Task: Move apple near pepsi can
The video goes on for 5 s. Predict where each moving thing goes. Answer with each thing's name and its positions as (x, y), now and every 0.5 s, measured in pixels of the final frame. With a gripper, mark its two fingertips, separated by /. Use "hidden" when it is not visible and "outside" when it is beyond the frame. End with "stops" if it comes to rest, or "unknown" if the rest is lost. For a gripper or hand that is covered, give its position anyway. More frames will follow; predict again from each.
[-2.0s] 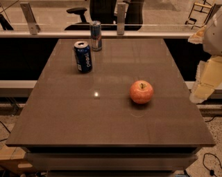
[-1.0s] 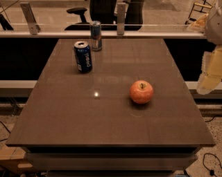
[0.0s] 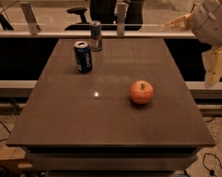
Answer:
robot gripper: (162, 27)/(207, 87) (151, 34)/(206, 82) (143, 40)/(202, 78) (137, 47)/(195, 78) (132, 57)/(190, 83) (128, 68)/(187, 88) (121, 77)/(181, 93) (118, 77)/(176, 97) (117, 75)/(172, 101) (117, 76)/(170, 103) (116, 78)/(167, 104)

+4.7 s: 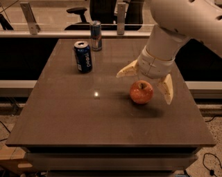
red apple: (142, 92) (141, 92) (139, 92) (138, 91) (138, 91) (139, 89) (140, 84) (143, 76) (144, 67) (141, 59) (135, 54)
robot gripper: (117, 76)/(169, 104) (118, 80)/(163, 104) (125, 87)/(150, 101) (125, 86)/(150, 101) (124, 86)/(149, 101) (125, 84)/(150, 99) (126, 79)/(153, 93) (129, 72)/(157, 84) (129, 63)/(159, 74) (127, 55)/(155, 66) (122, 49)/(148, 60)

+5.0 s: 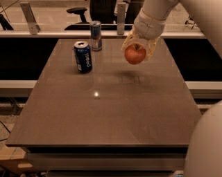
red apple: (135, 54) (128, 52) (117, 53) (107, 55) (103, 59) (105, 63) (104, 64) (104, 64) (102, 64) stops
blue pepsi can: (83, 57) (83, 57) (83, 57) (83, 57) (83, 57) (83, 57) (83, 57) (83, 57) (81, 57) (78, 56) (76, 55)
robot gripper: (122, 49)/(148, 60) (116, 48)/(141, 58) (105, 49)/(129, 58) (95, 51)/(120, 60) (91, 57)/(116, 64) (93, 60)/(117, 67) (93, 61)/(116, 69) (92, 61)/(114, 70) (89, 60)/(116, 71) (86, 59)/(120, 72) (86, 59)/(123, 74)

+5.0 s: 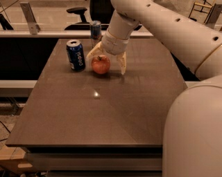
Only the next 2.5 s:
red apple: (101, 65) (104, 65) (105, 65) (104, 65) (106, 64) (106, 64)
robot gripper: (86, 59)/(123, 74) (91, 63)/(114, 74) (92, 64)/(113, 74) (91, 64)/(113, 74) (82, 58)/(125, 75) (83, 57)/(127, 74)

